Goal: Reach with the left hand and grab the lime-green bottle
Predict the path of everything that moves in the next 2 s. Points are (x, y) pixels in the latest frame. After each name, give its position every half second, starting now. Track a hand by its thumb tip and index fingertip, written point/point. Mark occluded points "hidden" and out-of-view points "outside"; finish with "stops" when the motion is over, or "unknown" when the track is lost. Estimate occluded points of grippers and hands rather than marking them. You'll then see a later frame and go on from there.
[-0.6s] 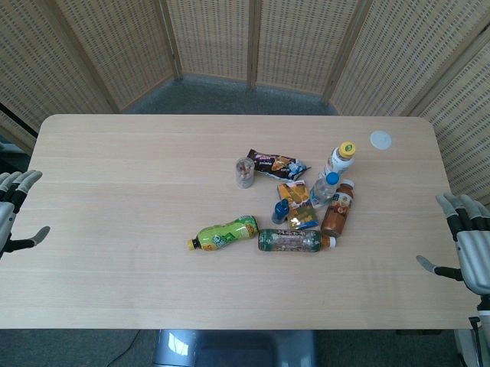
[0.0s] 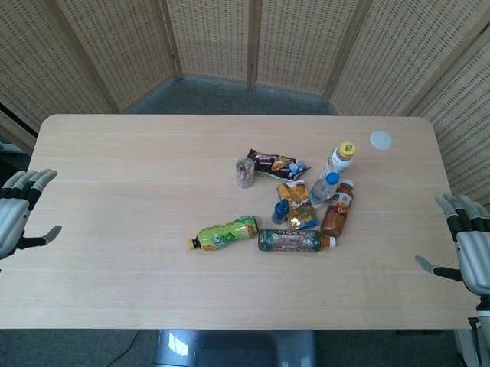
left robot hand: (60, 227)/(56, 173) (122, 240)/(132, 188) (184, 255)/(199, 210) (212, 254)/(226, 209) (231, 252)/(240, 212)
right robot hand: (416, 258)/(437, 196) (420, 261)/(443, 200) (432, 264)/(459, 203) (446, 267)/(479, 206) (459, 272)/(488, 211)

